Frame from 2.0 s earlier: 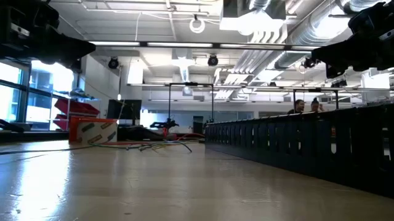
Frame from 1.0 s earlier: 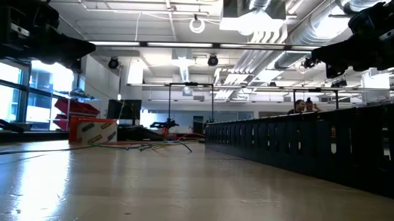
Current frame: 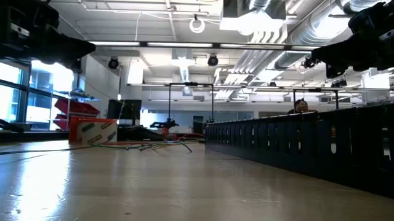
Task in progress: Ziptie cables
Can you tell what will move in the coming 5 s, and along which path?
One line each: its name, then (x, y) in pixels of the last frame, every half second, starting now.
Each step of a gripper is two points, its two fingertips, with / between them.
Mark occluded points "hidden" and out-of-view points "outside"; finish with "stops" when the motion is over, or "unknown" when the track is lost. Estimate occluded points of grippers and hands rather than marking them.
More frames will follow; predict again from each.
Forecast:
black slotted cable duct: (295, 144) (295, 144) (295, 144) (295, 144) (295, 144) (297, 144) (296, 135) (294, 121) (295, 116) (300, 128) (303, 133)
robot's left gripper: (94, 47)/(94, 47) (94, 47)/(94, 47) (97, 27)/(97, 27) (95, 9)/(95, 9) (109, 37)/(109, 37) (114, 50)/(114, 50) stops
robot's right gripper: (313, 53)/(313, 53) (312, 52)/(312, 52) (317, 5)/(317, 5) (296, 39)/(296, 39) (255, 69)/(255, 73) (228, 117)/(241, 118) (239, 136)/(247, 135) (219, 105)/(219, 105) (218, 96)/(218, 96) (227, 125)/(227, 125) (217, 111)/(221, 112)

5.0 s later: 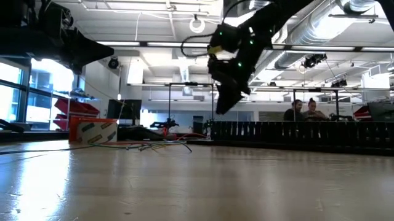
bundle of multicoloured wires: (154, 144) (154, 144) (154, 144) (154, 144) (153, 144) (155, 138) (169, 111) (181, 91) (216, 115) (229, 119) (226, 117)
robot's left gripper: (114, 52)/(114, 52) (114, 53)/(114, 53) (114, 56)/(114, 56) (114, 56)/(114, 56) (114, 56)/(114, 56) (114, 56)/(114, 56) (114, 54)/(114, 54) (113, 39)/(113, 39) (124, 35)/(123, 33) (166, 48)/(166, 43) (185, 45)/(185, 39)
robot's right gripper: (217, 111)/(221, 112) (203, 121)/(213, 124) (200, 127)/(209, 130) (209, 129)/(215, 132) (207, 136)/(213, 138) (199, 116)/(199, 116) (175, 20)/(175, 21) outside (199, 7)/(199, 7) (237, 33)/(237, 33) (248, 4)/(248, 4)

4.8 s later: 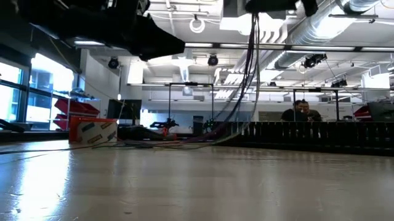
bundle of multicoloured wires: (228, 117) (224, 117) (217, 113) (209, 107) (206, 100) (211, 93) (206, 77) (153, 76) (108, 85) (96, 129) (100, 146)
robot's left gripper: (184, 50)/(185, 45) (183, 52)/(183, 46) (197, 47)/(196, 36) (233, 42)/(233, 31) (249, 18)/(257, 5) (244, 45)/(254, 46) (227, 87)/(227, 87) (158, 82)/(158, 82) (77, 90)/(77, 90) (14, 146)/(14, 146) outside
robot's right gripper: (246, 10)/(246, 10) (246, 6)/(246, 6) outside outside outside outside outside outside (184, 42)/(184, 42) (181, 101)/(181, 101) (194, 138)/(199, 140)

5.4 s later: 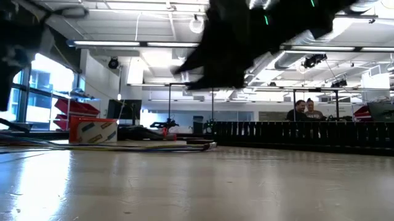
black zip tie: (49, 150) (48, 151) (46, 152) (64, 151) (79, 151) (90, 150) (98, 150) stops
robot's left gripper: outside (40, 73)/(40, 70) (58, 60)/(59, 55) (67, 85)/(70, 82) (74, 102)/(75, 103) (66, 138)/(66, 138) (79, 145)/(79, 145) (67, 139)/(67, 139) (78, 145)/(78, 145) (59, 147)/(59, 147) (53, 120)/(53, 120)
robot's right gripper: (174, 74)/(185, 89) (26, 101)/(36, 105) (31, 166)/(31, 166) (62, 169)/(62, 169) (71, 157)/(71, 157) (105, 161)/(105, 161) (126, 100)/(126, 100) (118, 161)/(118, 161) (124, 169)/(124, 169) (129, 174)/(129, 174) (127, 173)/(127, 173)

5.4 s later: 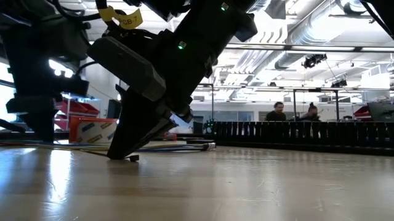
bundle of multicoloured wires: (106, 147) (106, 147) (106, 147) (106, 147) (109, 147) (117, 148) (159, 152) (183, 155) (200, 156) stops
black zip tie: (97, 153) (111, 153) (125, 152) (127, 152) (130, 152) (135, 153) (181, 164) (234, 170) (286, 174) (286, 175) (276, 175)
robot's left gripper: (49, 150)/(49, 150) (104, 150)/(104, 150) (124, 143)/(124, 143) (113, 101)/(113, 101) (80, 130)/(79, 131) (85, 127)/(82, 128) (104, 125)/(101, 125) (139, 119)/(136, 118) (177, 77)/(177, 72) (185, 114)/(187, 112) (190, 116)/(193, 113)
robot's right gripper: (122, 171)/(122, 171) (140, 172)/(140, 172) (127, 139)/(127, 139) (171, 120)/(173, 120) (169, 154)/(169, 150) (196, 172)/(196, 172) (256, 180)/(256, 179) (321, 171)/(320, 170) (343, 82)/(307, 85) (326, 185)/(273, 151) outside/(261, 199)

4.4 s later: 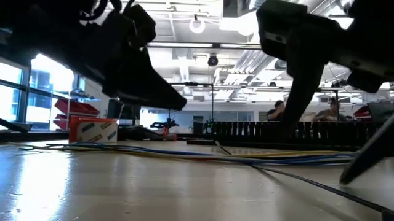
bundle of multicoloured wires: (200, 156) (200, 156) (199, 155) (189, 154) (180, 153) (172, 152) (172, 152) (172, 152) (174, 152) (170, 152) (169, 152)
black zip tie: (286, 174) (286, 176) (237, 175) (251, 145) (266, 116) (278, 93) (284, 98) (300, 98) (296, 90) (289, 91) (293, 93)
robot's left gripper: (183, 108)/(186, 105) (190, 116)/(193, 113) (197, 103)/(199, 100) (204, 91)/(206, 89) (272, 82)/(279, 76) (287, 75)/(294, 69) (289, 83)/(289, 83) (288, 85)/(288, 85) (284, 91)/(291, 88) (276, 110)/(282, 110) (286, 57)/(297, 46)
robot's right gripper: (338, 181)/(282, 146) (310, 206)/(251, 175) (227, 184)/(227, 184) (243, 68)/(243, 68) (258, 44)/(258, 44) (282, 71)/(282, 71) (285, 83)/(285, 83) (292, 82)/(286, 86) (265, 61)/(265, 61) (263, 68)/(263, 68) (273, 79)/(273, 79)

